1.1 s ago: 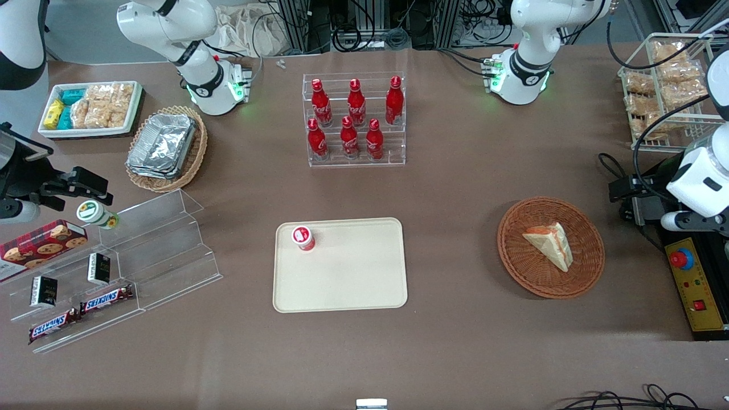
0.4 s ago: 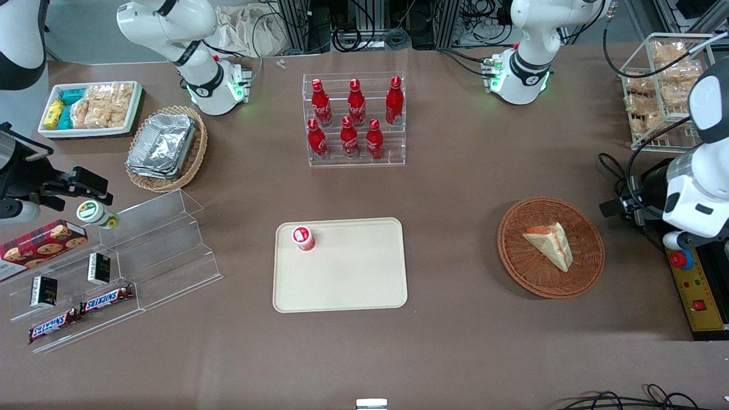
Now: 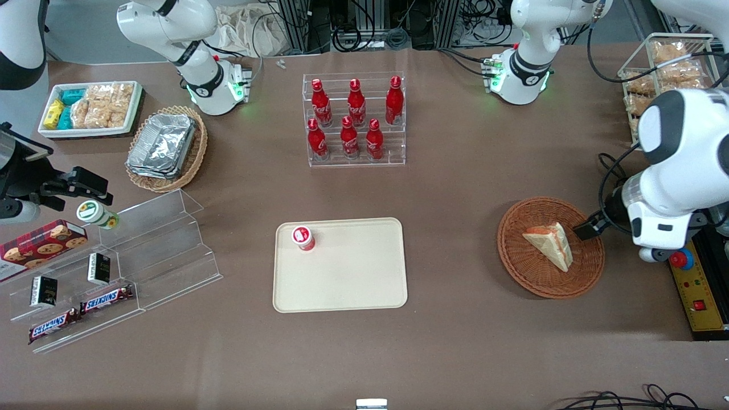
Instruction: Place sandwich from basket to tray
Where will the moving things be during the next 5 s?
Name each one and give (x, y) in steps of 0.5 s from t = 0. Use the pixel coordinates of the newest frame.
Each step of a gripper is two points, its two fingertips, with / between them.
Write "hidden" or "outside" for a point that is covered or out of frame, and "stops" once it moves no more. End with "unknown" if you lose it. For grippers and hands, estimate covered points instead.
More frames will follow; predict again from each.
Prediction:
triangular sandwich: (551, 245) (551, 245) (551, 245) (551, 245) (551, 245) (552, 246) (555, 249) (580, 249) (572, 246) (489, 241) (437, 247)
gripper: (578, 233)/(606, 209) (560, 246)/(580, 220) (549, 247)/(567, 223) (545, 247)/(564, 224) (543, 248)/(561, 225) (542, 247)/(557, 229) (547, 244)/(553, 236) (574, 242)/(579, 238) (577, 239)/(584, 236) (488, 219)/(496, 219) (418, 230)/(425, 230)

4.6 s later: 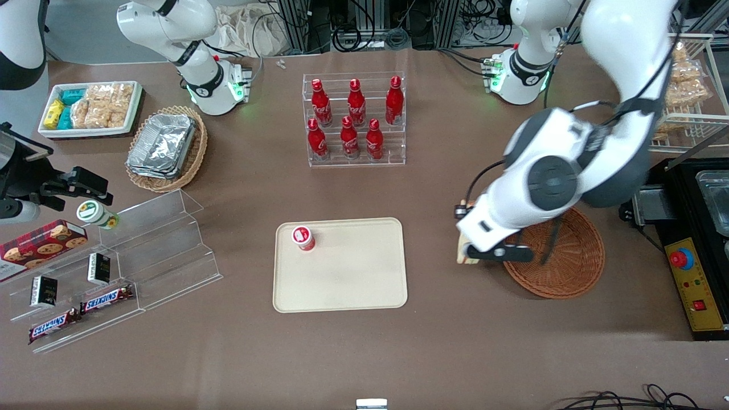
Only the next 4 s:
triangular sandwich: (467, 240) (429, 249) (390, 258) stops
gripper: (472, 221)/(480, 221) (409, 232)/(416, 232) (388, 244)/(395, 243) (383, 246)/(389, 246) (382, 254)/(409, 252) (435, 243)/(471, 234) (515, 217)/(554, 208) (559, 202)/(598, 193) (580, 193)/(621, 189)

